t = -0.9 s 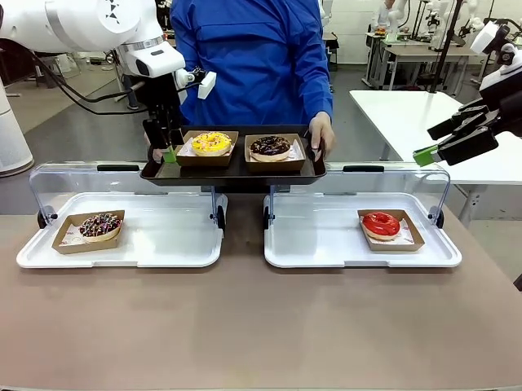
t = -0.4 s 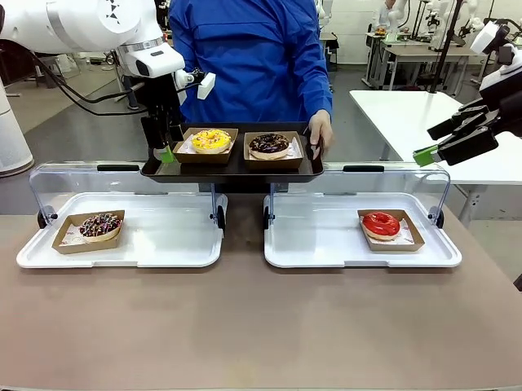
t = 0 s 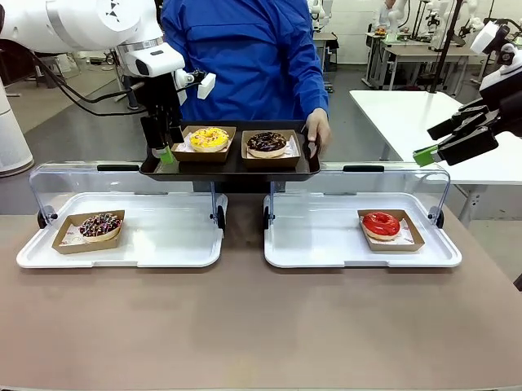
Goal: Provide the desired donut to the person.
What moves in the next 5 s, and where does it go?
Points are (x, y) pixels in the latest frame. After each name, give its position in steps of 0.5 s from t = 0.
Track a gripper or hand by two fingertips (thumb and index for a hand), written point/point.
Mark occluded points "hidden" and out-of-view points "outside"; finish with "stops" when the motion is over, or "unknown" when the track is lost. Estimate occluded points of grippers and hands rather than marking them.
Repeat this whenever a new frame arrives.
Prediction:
black serving tray: (230, 151) (231, 143) (271, 126) (379, 121) (418, 134) (435, 145) (440, 147) stops
yellow frosted donut in paper box: (206, 143) (208, 136) (241, 121) (365, 120) (414, 135) (432, 146) (436, 149) stops
chocolate glazed donut in paper box: (270, 147) (269, 140) (299, 121) (386, 108) (410, 121) (424, 133) (428, 136) stops
hand on the left: (160, 149)/(154, 155) (165, 142)/(158, 148) (199, 120)/(199, 134) (351, 133)/(352, 141) (424, 147)/(417, 156) (439, 148)/(439, 163) (431, 150)/(433, 164) (404, 153)/(402, 163) (381, 157)/(380, 167) (385, 157)/(379, 166) (390, 157)/(387, 167)
hand on the right: (311, 141)/(321, 153) (309, 132)/(319, 149) (328, 112)/(338, 123) (382, 100)/(391, 99) (383, 113)/(396, 112) (393, 116)/(404, 116) outside (390, 118)/(405, 115) (387, 116)/(403, 112) (383, 116)/(398, 112) (369, 125)/(379, 121)
robot's left gripper: (170, 162)/(180, 143) (169, 161)/(180, 143) (169, 161)/(180, 143) (152, 160)/(162, 142) (63, 182)/(69, 162) (26, 179)/(22, 154) (13, 166)/(5, 141) stops

